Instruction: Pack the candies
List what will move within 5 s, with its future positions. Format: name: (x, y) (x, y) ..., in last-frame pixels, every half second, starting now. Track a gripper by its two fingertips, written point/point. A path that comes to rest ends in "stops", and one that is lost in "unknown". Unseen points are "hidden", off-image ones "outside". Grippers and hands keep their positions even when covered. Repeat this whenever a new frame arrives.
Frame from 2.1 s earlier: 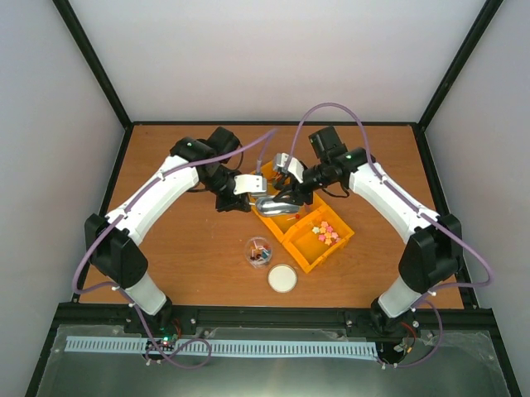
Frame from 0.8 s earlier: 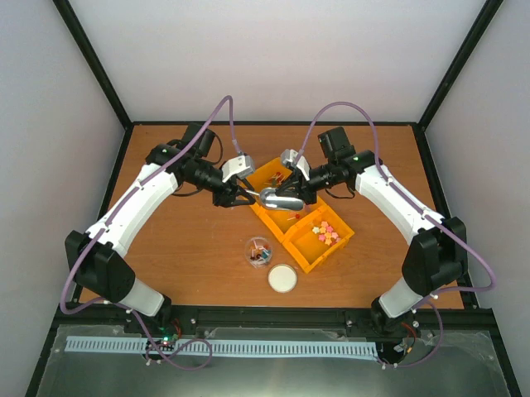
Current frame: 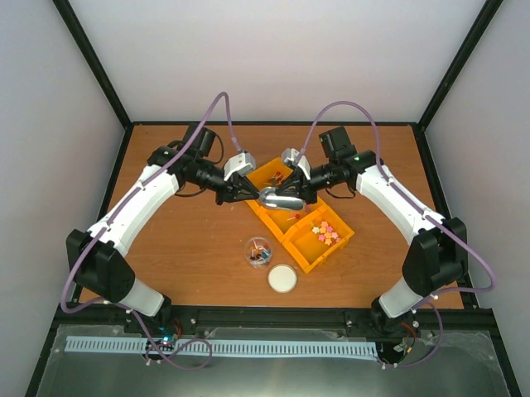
metal scoop: (278, 199) (270, 200) (263, 198) (263, 199) (268, 200) (277, 203) (284, 205) (293, 204) (294, 206) (291, 207) (286, 204)
robot's left gripper: (258, 193)/(258, 196) (252, 197)/(252, 199) (246, 197)/(247, 198) (250, 199)/(251, 201) (257, 200)/(258, 201) (267, 201)/(268, 202) (271, 202)/(272, 203) (286, 204)/(287, 205) (284, 207)/(285, 208) (277, 210)/(278, 211) (270, 205)/(270, 206)
robot's right gripper: (277, 193)/(277, 192) (292, 184)/(301, 171) (305, 195)/(318, 187) (308, 195)/(314, 191) (311, 190)/(313, 189) stops

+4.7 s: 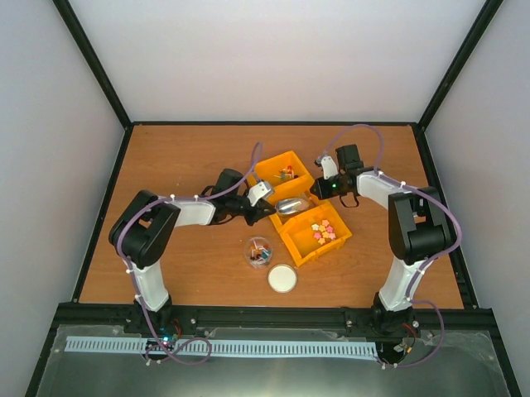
metal scoop: (288, 207) (285, 202) (274, 192) (250, 210) (236, 231) (229, 247) (229, 244) (228, 241) (229, 236) (255, 208) (277, 204)
robot's left gripper: (274, 209)/(275, 210) (269, 205)/(270, 206) (258, 194)/(258, 195) (228, 208)/(229, 209) (215, 239)/(215, 241) (212, 246)/(212, 248) (211, 239)/(211, 241) (214, 241)/(214, 243) (214, 234)/(214, 236) (241, 198)/(241, 200) (271, 200)/(272, 202)

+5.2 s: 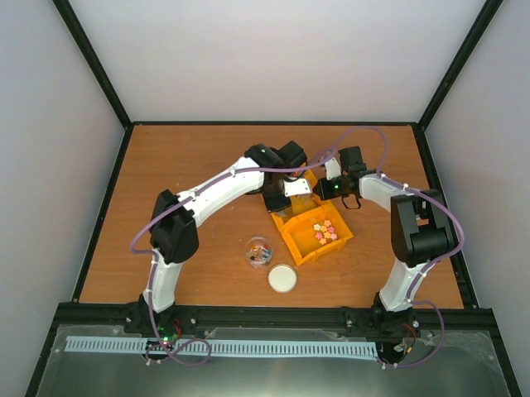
metal scoop: (284, 208) (296, 206) (301, 204) (305, 202) (304, 204) (300, 207) (297, 201) (293, 198) (270, 211) (244, 233) (232, 242)
robot's left gripper: (278, 205)/(278, 206) (289, 205)/(290, 207) (293, 205)/(294, 206) (298, 205)/(298, 206) (294, 208)/(295, 209) (286, 209)/(286, 210) (281, 204)/(282, 205) (276, 201)/(277, 202) (257, 212)/(257, 214) (221, 231)/(221, 233) (212, 240)/(212, 242)

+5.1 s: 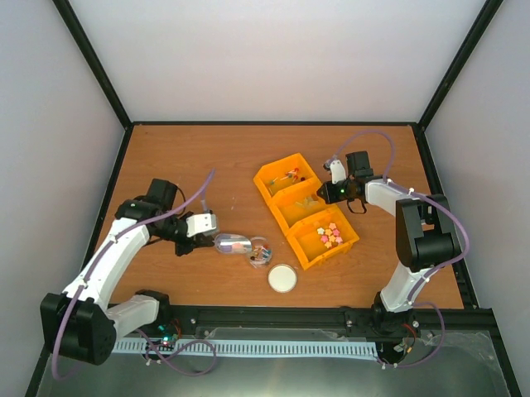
metal scoop: (229, 243) (230, 239) (230, 236) (230, 232) (253, 228) (271, 225) (280, 220) (293, 218) (306, 216) (313, 216) (313, 219)
orange three-compartment bin: (306, 211) (306, 208) (306, 205) (306, 202) (306, 202) (305, 201) (302, 197) stops
robot's left gripper: (213, 242)/(213, 244) (214, 236)/(214, 238) (216, 239)/(216, 241) (215, 230)/(216, 231) (237, 214)/(237, 216) (260, 222)/(260, 223) (272, 218)/(273, 219) (284, 217)/(285, 218) (300, 214)/(301, 215) (305, 218)/(306, 220) (300, 220)/(301, 221)
robot's right gripper: (318, 193)/(320, 193) (320, 191)/(322, 190) (320, 188)/(323, 188) (314, 184)/(328, 184) (331, 198)/(345, 195) (330, 214)/(336, 213) (327, 207)/(330, 207) stops

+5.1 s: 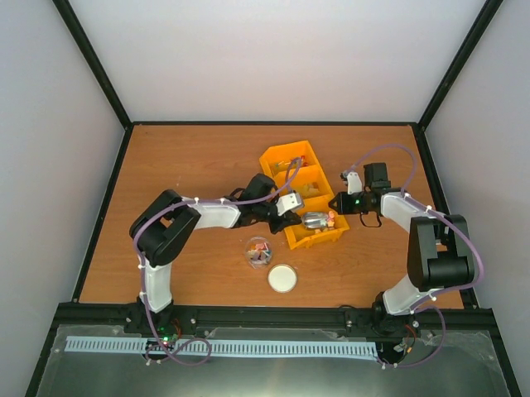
metal scoop: (313, 220) (310, 218) (306, 217) (292, 211) (276, 205) (243, 240) (232, 246) (229, 242) (234, 237) (268, 223) (288, 223)
robot's left gripper: (300, 220)/(300, 221) (295, 218)/(295, 219) (290, 217)/(290, 218) (290, 208)/(290, 210) (256, 204)/(256, 206) (222, 239)/(222, 241) (214, 245)/(214, 246) (214, 240)/(215, 241) (215, 235)/(215, 237) (255, 217)/(255, 219) (285, 220)/(285, 222)

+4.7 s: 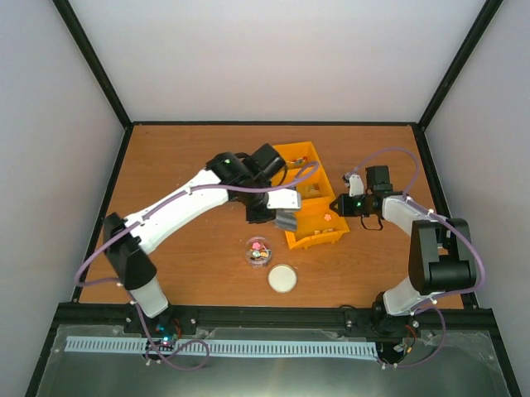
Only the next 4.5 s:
metal scoop: (282, 218) (292, 226) (305, 229) (316, 227) (316, 228) (314, 228) (312, 227) (311, 225) (302, 223) (266, 221)
robot's left gripper: (272, 214)/(272, 216) (292, 220)/(292, 221) (297, 228)/(297, 229) (312, 229)/(312, 230) (307, 231)/(307, 232) (301, 230)/(302, 232) (295, 230)/(296, 232) (294, 226)/(294, 227) (284, 223)/(284, 224) (248, 220)/(248, 221)

